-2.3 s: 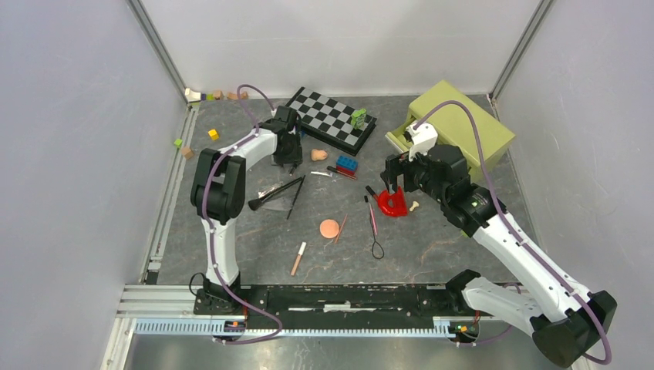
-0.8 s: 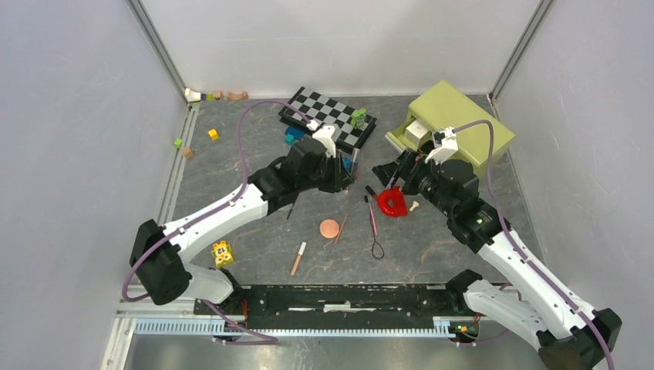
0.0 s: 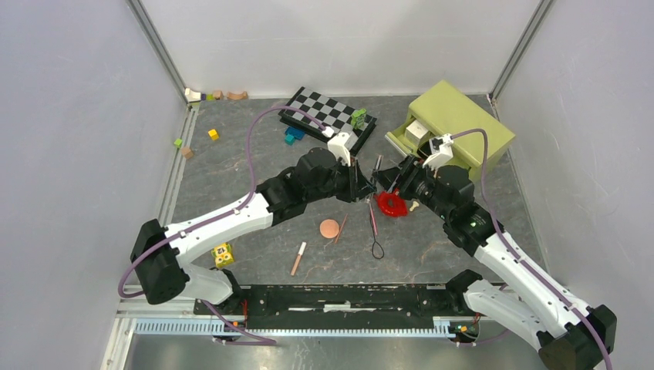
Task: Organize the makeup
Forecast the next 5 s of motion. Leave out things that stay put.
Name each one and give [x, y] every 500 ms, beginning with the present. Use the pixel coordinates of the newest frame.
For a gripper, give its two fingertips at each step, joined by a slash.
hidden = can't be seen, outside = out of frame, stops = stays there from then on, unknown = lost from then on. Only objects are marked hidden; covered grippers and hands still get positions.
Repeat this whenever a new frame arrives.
slim gray makeup pencil: [376, 172] [382, 172] [388, 172] hidden hidden hidden hidden hidden [429, 160] stops
robot's left gripper: [372, 187]/[375, 188] [375, 189]/[378, 190] [369, 186]/[386, 191] [299, 158]/[321, 155] [283, 172]/[306, 171] [278, 172]/[301, 171] [276, 174]/[299, 172] [273, 173]/[296, 170] [270, 173]/[293, 169] [268, 183]/[293, 179] [287, 238]/[310, 239]
robot's right gripper: [373, 173]/[385, 175] [372, 172]/[378, 174] [380, 173]/[381, 173] [412, 139]/[414, 138] [427, 141]/[430, 139] [423, 151]/[425, 150] [423, 156]/[427, 152] [423, 152]/[430, 146] [415, 126]/[427, 120] [342, 180]/[355, 172] [358, 191]/[374, 184]

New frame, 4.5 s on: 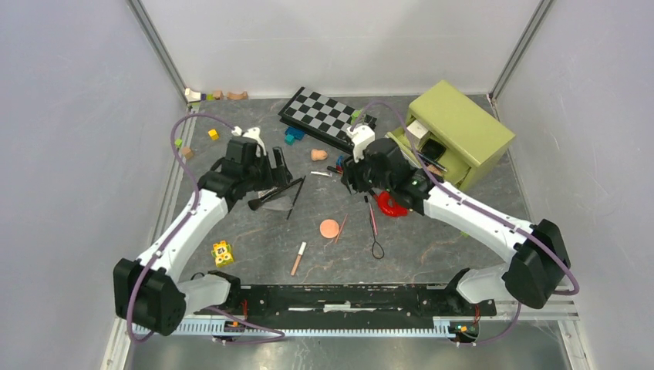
beige concealer tube with white cap: [298, 259] [298, 259] [298, 259] [298, 259] [304, 256] [319, 245] [338, 230] [346, 224] [351, 218] [375, 191] hidden
robot's left gripper: [267, 181]/[291, 177] [286, 235]/[310, 236] [286, 260]/[304, 261] [289, 266]/[298, 267] [299, 266]/[301, 267] [323, 244]/[325, 244] [342, 234]/[344, 235] [344, 233]/[347, 234] [339, 233]/[353, 236] [330, 191]/[352, 192] [290, 175]/[314, 174]
robot's right gripper: [343, 178]/[356, 170] [357, 190]/[373, 183] [362, 198]/[378, 191] [363, 201]/[379, 194] [363, 201]/[380, 195] [351, 212]/[365, 210] [341, 224]/[350, 223] [341, 224]/[346, 224] [343, 225]/[344, 225] [364, 198]/[366, 198] [403, 153]/[405, 152]

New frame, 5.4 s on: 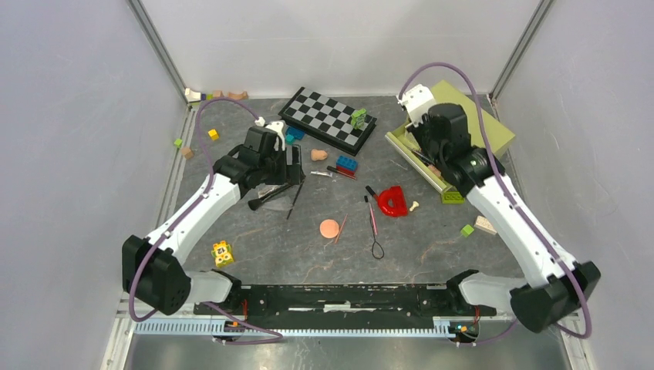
robot's left gripper: [277, 176]/[302, 176] [276, 176]/[301, 176] [276, 176]/[301, 176] [276, 177]/[302, 177] [277, 177]/[302, 177] [276, 177]/[301, 176] [272, 176]/[299, 176] [264, 177]/[292, 176] [259, 178]/[287, 177] [254, 186]/[283, 185] [254, 187]/[283, 186]
robot's right gripper: [427, 129]/[429, 128] [434, 148]/[435, 147] [430, 158]/[431, 157] [430, 162]/[431, 161] [429, 163]/[433, 159] [429, 153]/[436, 147] [430, 133]/[441, 128] [422, 149]/[439, 145] [414, 174]/[435, 169] [368, 194]/[384, 185] [366, 185]/[373, 180]

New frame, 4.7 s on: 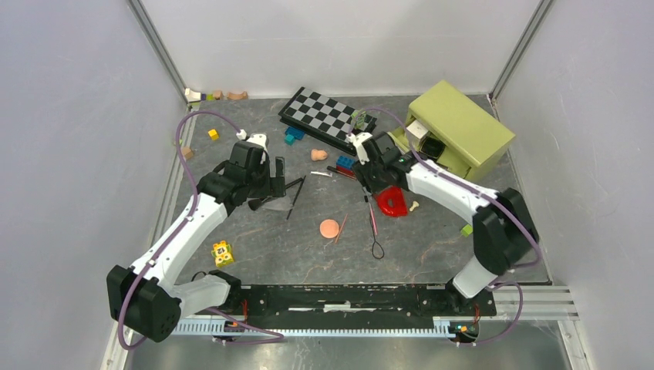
red lip gloss with black cap: [377, 197] [377, 197] [377, 197] [375, 197] [372, 196] [372, 184] [373, 172] [391, 162] [416, 153] [430, 152] [431, 160]
robot's right gripper: [365, 189]/[377, 181] [373, 188]/[378, 184] [371, 192]/[375, 189] [372, 195]/[375, 193] [369, 196]/[371, 194] [362, 194]/[363, 193] [362, 172]/[364, 170] [396, 130]/[398, 129] [421, 128]/[424, 126] [421, 147]/[423, 145] [422, 154]/[425, 152]

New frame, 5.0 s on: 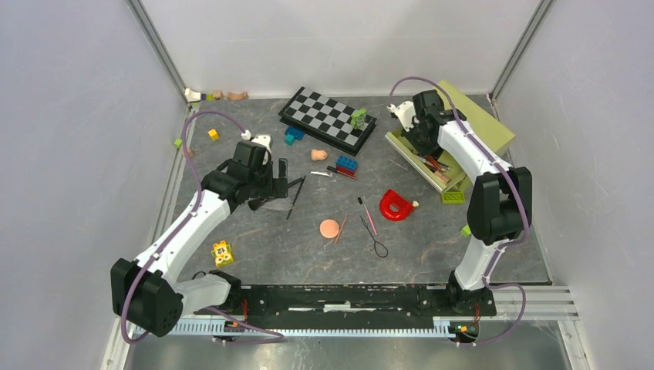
robot's left gripper: [257, 188]/[285, 189] [257, 188]/[285, 189] [257, 188]/[285, 189] [257, 188]/[285, 189] [257, 188]/[285, 188] [253, 181]/[282, 181] [241, 156]/[272, 156] [240, 157]/[271, 156] [245, 163]/[276, 162] [256, 174]/[285, 172] [245, 169]/[275, 167]
robot's right gripper: [422, 154]/[425, 152] [424, 156]/[430, 152] [423, 156]/[431, 150] [423, 138]/[434, 131] [390, 141]/[402, 132] [360, 174]/[370, 164] [361, 173]/[376, 162] [370, 162]/[398, 148] [385, 156]/[416, 146] [386, 162]/[416, 151] [372, 158]/[401, 148]

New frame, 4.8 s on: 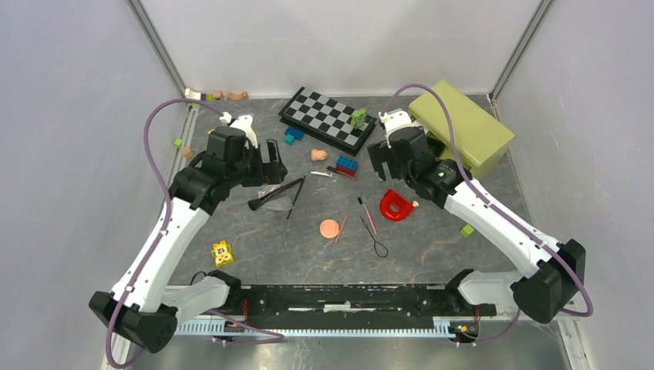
olive green organizer drawer: [427, 156] [427, 156] [427, 156] [427, 156] [427, 156] [427, 156] [428, 156] [430, 156] [433, 155] [442, 152] [448, 149]
robot's left gripper: [255, 172]/[285, 170] [224, 168]/[255, 163] [268, 156]/[297, 154] [340, 165]/[366, 170] [367, 161]/[392, 166] [375, 175]/[399, 181] [385, 172]/[409, 178] [393, 169]/[415, 173] [394, 173]/[415, 178] [407, 159]/[429, 163] [419, 144]/[442, 148]
robot's right gripper: [380, 164]/[409, 153] [363, 142]/[393, 132] [421, 97]/[452, 100] [476, 84]/[506, 94] [485, 87]/[519, 86] [487, 104]/[518, 96] [491, 105]/[521, 98] [488, 105]/[517, 99] [484, 103]/[513, 97] stops

